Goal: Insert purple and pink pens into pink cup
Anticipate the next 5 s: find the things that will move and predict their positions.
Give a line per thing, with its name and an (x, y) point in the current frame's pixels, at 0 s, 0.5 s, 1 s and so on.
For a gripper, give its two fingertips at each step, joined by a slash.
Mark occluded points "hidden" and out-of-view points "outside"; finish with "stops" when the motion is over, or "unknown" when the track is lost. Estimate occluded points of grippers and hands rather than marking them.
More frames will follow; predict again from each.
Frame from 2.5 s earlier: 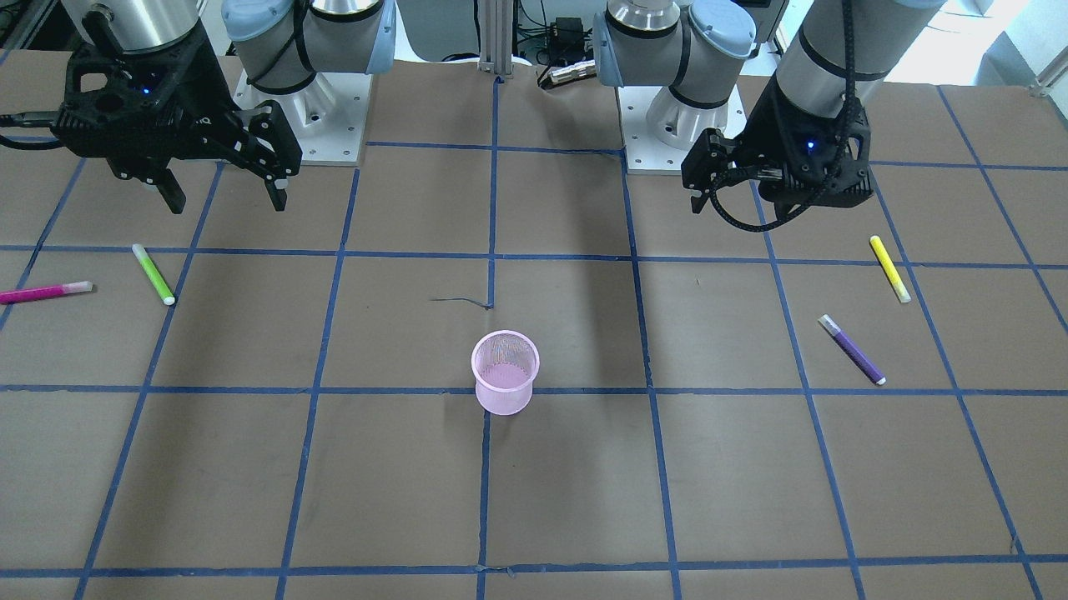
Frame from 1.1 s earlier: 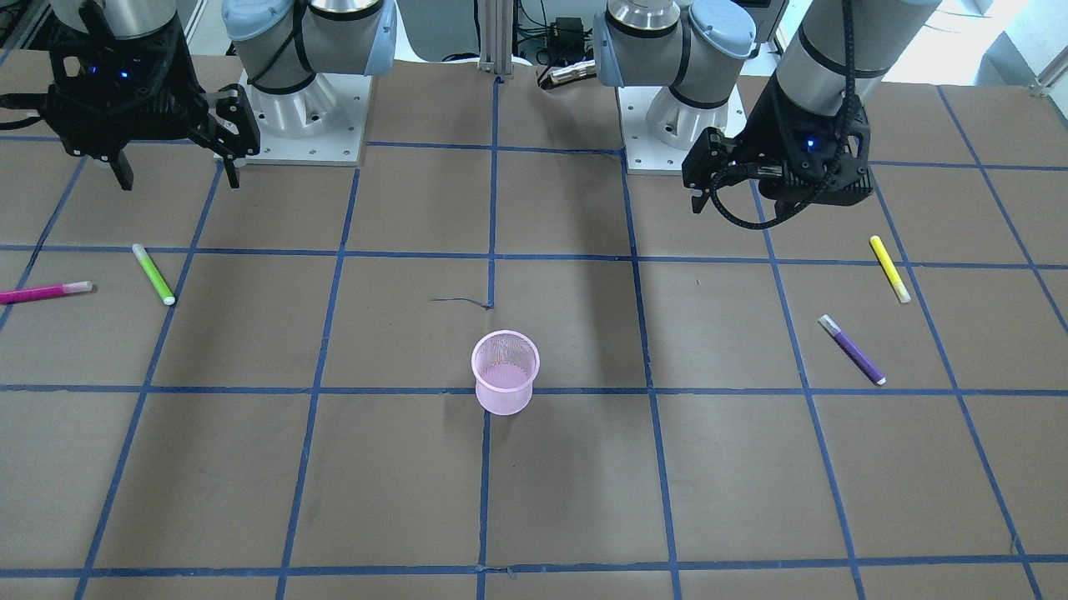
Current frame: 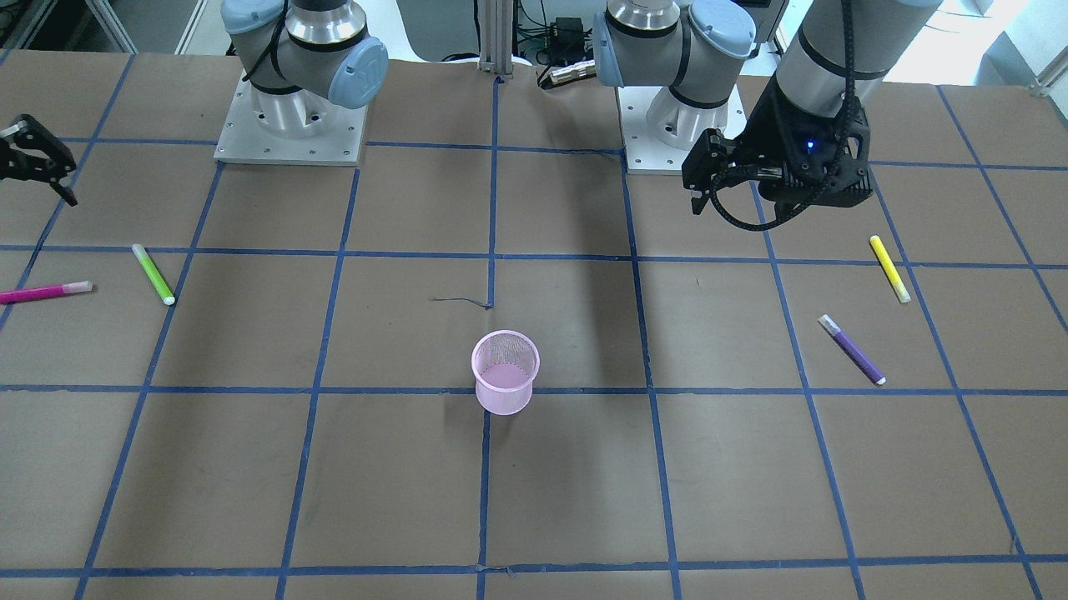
pink pen: (43, 293) (43, 293) (43, 293) (43, 293) (43, 293) (45, 290) (46, 286) (42, 283) (34, 279) (125, 287) (252, 299)
robot's left gripper: (773, 216)/(697, 210) (771, 219)/(696, 213) (780, 224)/(705, 219) (847, 266)/(782, 276) (943, 295)/(893, 316) (952, 331)/(908, 353) (929, 355)/(888, 376) (912, 367)/(872, 389) (902, 370)/(865, 391) (894, 373)/(863, 390) (885, 378)/(866, 388)
robot's right gripper: (69, 200)/outside (16, 206)/outside (22, 207)/outside (18, 231)/outside (13, 256)/outside (29, 266)/(19, 305) (32, 275)/(26, 300) (29, 282)/(26, 290) (13, 279)/(9, 288) (80, 294)/(76, 305) (222, 295)/(219, 307)

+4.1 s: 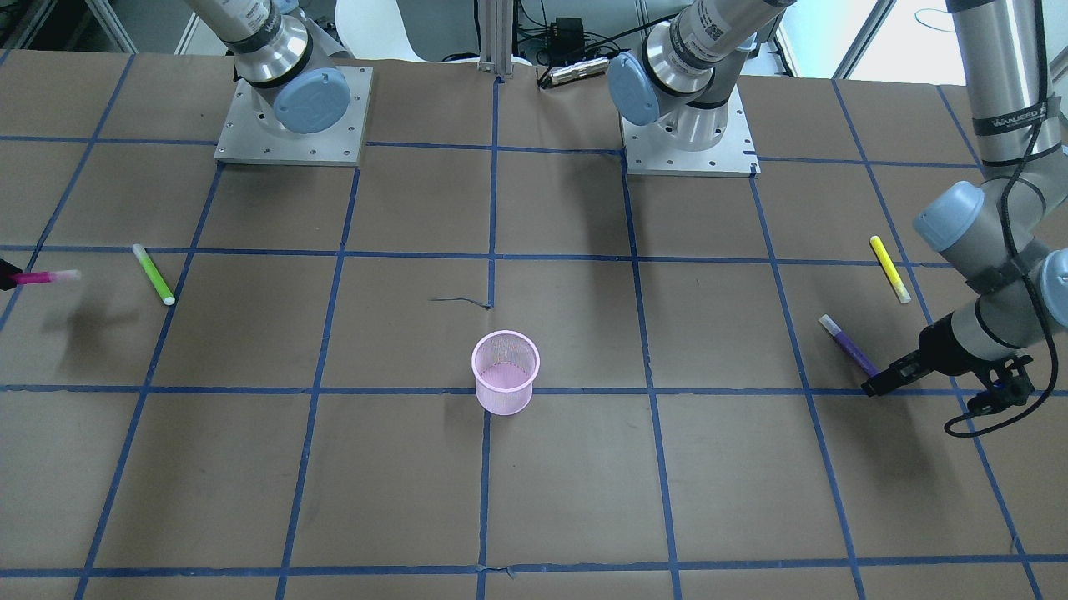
pink pen: (32, 278) (158, 290) (282, 303) (372, 317) (451, 331) (466, 339) (481, 346) (487, 355) (493, 365) (498, 374) (499, 375)
purple pen: (853, 350) (853, 350) (854, 350) (869, 347) (881, 345) (881, 342) (881, 340) (873, 343) (865, 345) (857, 348) hidden
robot's left gripper: (900, 371)/(864, 391) (892, 374)/(863, 390) (880, 380)/(869, 386) (887, 381)/(880, 385) (919, 382)/(910, 386) (924, 380)/(915, 384) (919, 378)/(909, 382) (918, 378)/(909, 381) (918, 379)/(908, 383) (879, 394)/(868, 398) (764, 418)/(753, 423)
robot's right gripper: (17, 282)/(13, 292) (115, 295)/(111, 306) (253, 296)/(251, 308) (382, 300)/(380, 311) (435, 325)/(434, 335) (455, 340)/(456, 349) (468, 340)/(470, 350) (469, 333)/(473, 354) (450, 312)/(454, 363) (355, 268)/(333, 321) (243, 187)/(182, 234)

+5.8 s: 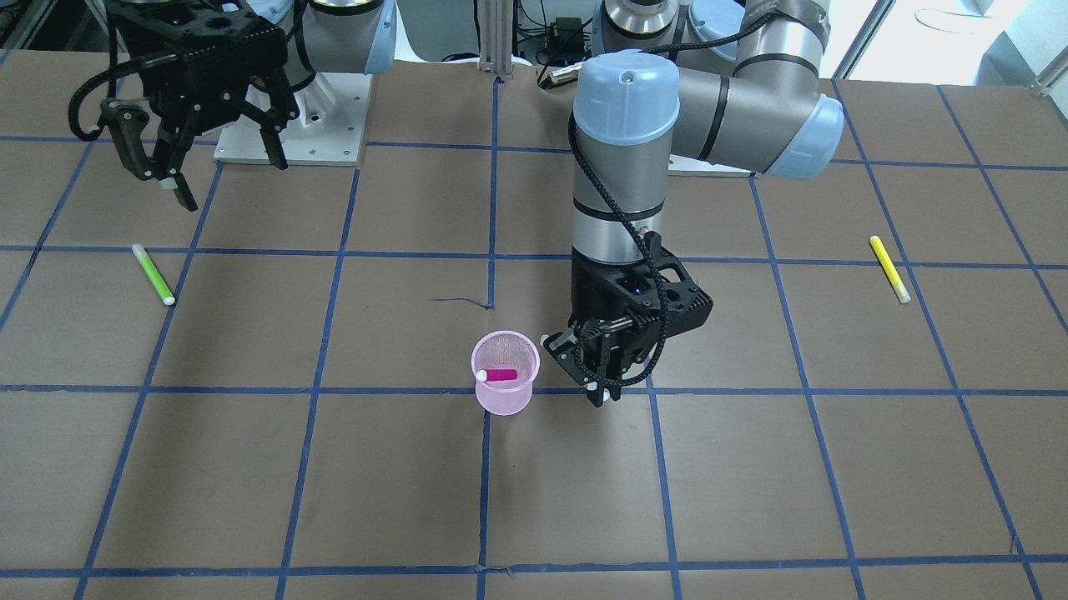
purple pen: hidden hidden hidden (537, 362) (536, 363) (532, 365) (525, 367) (517, 369) stops
robot's left gripper: (610, 397)/(598, 402) (576, 392)/(563, 398) (559, 401)/(547, 406) (554, 394)/(542, 399) (555, 395)/(543, 399) (552, 396)/(541, 401) (549, 398)/(537, 403) (561, 382)/(509, 403) (585, 376)/(517, 399) (634, 366)/(564, 382) (726, 300)/(653, 310)
robot's right gripper: (278, 169)/(194, 206) (316, 174)/(226, 202) (316, 179)/(220, 199) (323, 191)/(231, 197) stops

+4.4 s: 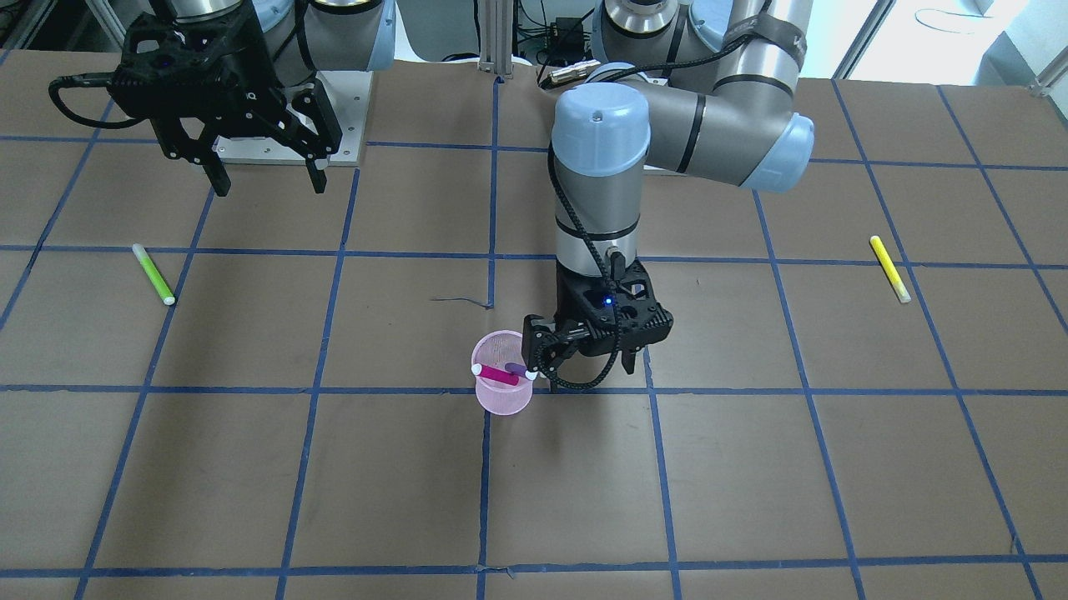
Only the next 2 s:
robot's left gripper: (622, 371)/(553, 388) (714, 312)/(641, 323) (758, 272)/(685, 281) (771, 260)/(695, 256) (778, 255)/(702, 246)

